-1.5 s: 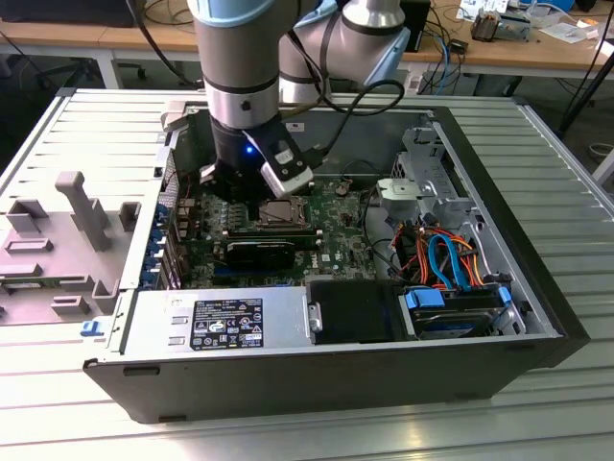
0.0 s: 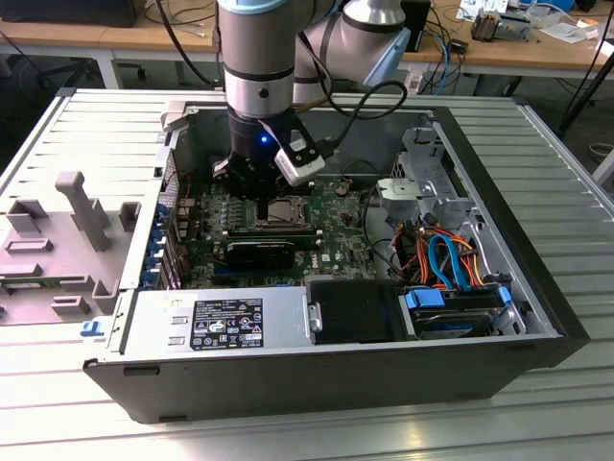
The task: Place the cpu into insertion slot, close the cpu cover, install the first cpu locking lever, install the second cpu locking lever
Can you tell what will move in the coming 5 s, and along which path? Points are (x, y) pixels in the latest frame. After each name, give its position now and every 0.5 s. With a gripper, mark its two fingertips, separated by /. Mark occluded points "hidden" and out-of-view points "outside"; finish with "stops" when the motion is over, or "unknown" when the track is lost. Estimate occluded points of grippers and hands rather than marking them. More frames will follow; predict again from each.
gripper: (264, 216)/(263, 216) (259, 217)/(259, 217) (256, 220)/(255, 220) (255, 224)/(254, 224) (252, 228)/(251, 228) stops

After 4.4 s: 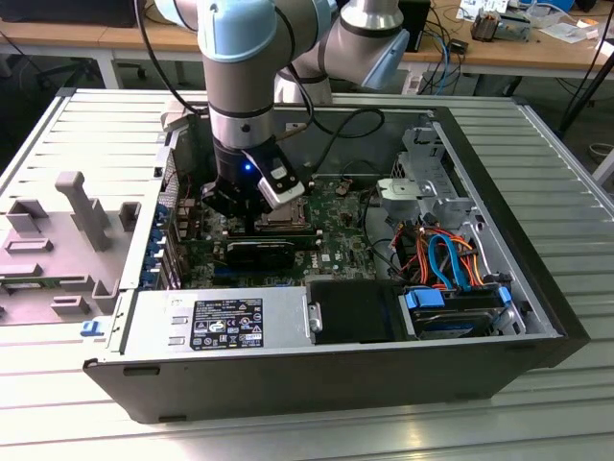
gripper: (251, 230)/(251, 231) (251, 229)/(251, 229) (251, 228)/(251, 228) (251, 228)/(251, 228) (251, 224)/(251, 224) (257, 221)/(257, 221) (270, 221)/(270, 221) (282, 220)/(281, 220) (293, 221)/(292, 221) (294, 227)/(293, 227) (285, 228)/(284, 228)

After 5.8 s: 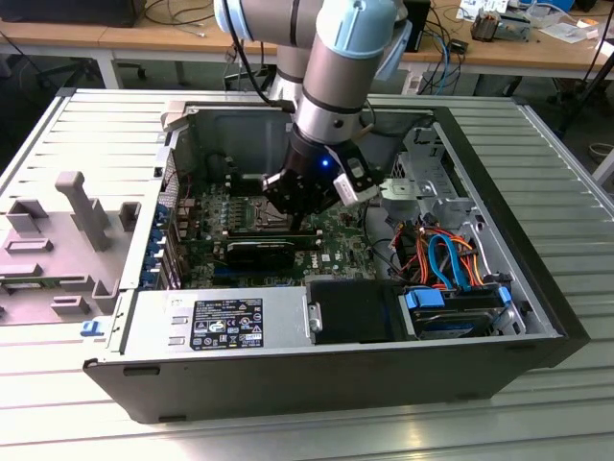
gripper: (294, 229)/(293, 229) (294, 225)/(294, 225) (287, 227)/(287, 227) (276, 228)/(276, 228) (264, 228)/(263, 228) (255, 227)/(254, 227) stops

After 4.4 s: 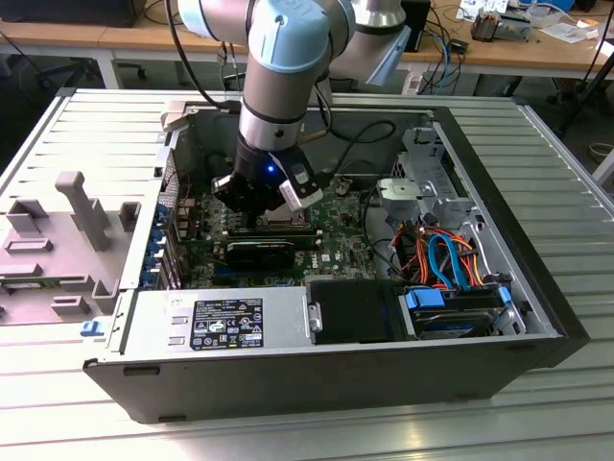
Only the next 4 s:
gripper: (251, 224)/(251, 224) (251, 225)/(251, 225) (251, 228)/(251, 228) (255, 223)/(255, 223) (273, 222)/(273, 223) (276, 211)/(275, 211) (276, 201)/(275, 201) (280, 202)/(280, 202) (289, 203)/(289, 203)

